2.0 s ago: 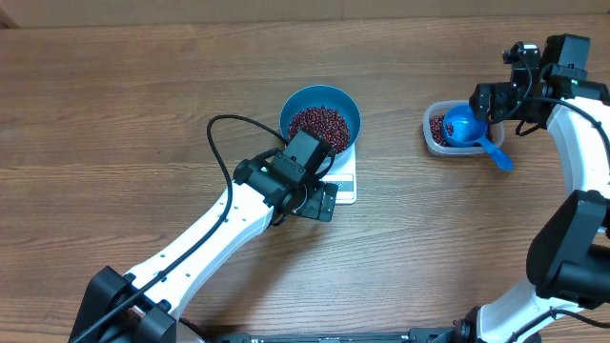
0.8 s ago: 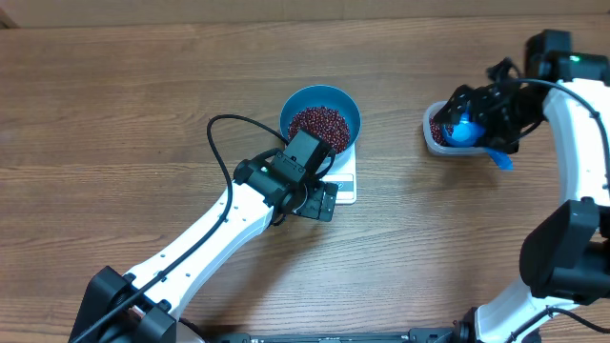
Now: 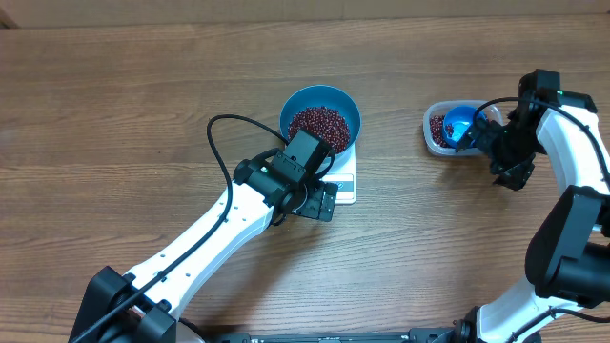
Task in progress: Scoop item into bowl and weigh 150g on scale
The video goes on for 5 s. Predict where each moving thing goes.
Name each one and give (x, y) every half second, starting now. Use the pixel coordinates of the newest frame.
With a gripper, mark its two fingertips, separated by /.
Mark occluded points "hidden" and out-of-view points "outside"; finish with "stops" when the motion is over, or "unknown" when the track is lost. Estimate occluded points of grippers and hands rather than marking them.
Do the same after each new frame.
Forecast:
robot's left gripper: (281, 193)/(327, 202) (281, 193)/(327, 202) (281, 193)/(327, 202) (281, 193)/(327, 202) (281, 193)/(327, 202) (294, 173)/(340, 181) (294, 173)/(340, 181) (294, 173)/(340, 181) (282, 188)/(328, 195) (276, 196)/(323, 199) (275, 203)/(321, 208)
robot's right gripper: (458, 153)/(495, 181) (469, 132)/(505, 159) (470, 136)/(510, 160) (457, 127)/(499, 143) (449, 128)/(492, 139) stops

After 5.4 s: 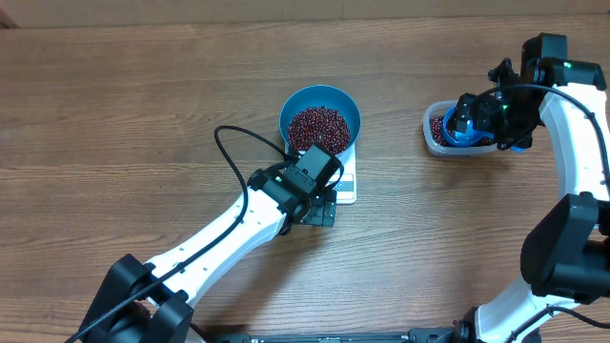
robot's right gripper: (449, 128)/(492, 138) (449, 127)/(492, 138) (463, 111)/(511, 119) (492, 113)/(554, 117) (499, 122)/(565, 123) (479, 143)/(538, 146) (428, 171)/(471, 163) (413, 196)/(454, 178) (413, 205)/(456, 190) (424, 200)/(472, 187) (427, 199)/(477, 186)

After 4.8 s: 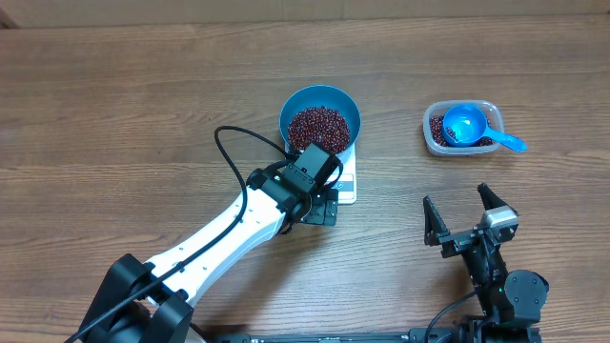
robot's left gripper: (281, 204)/(327, 208) (281, 204)/(326, 208) (280, 205)/(326, 210) (280, 205)/(325, 211) (280, 204)/(326, 209) (278, 187)/(327, 193) (240, 179)/(290, 180) (222, 180)/(267, 179) (219, 197)/(263, 201) (201, 205)/(247, 208) (175, 200)/(225, 201)

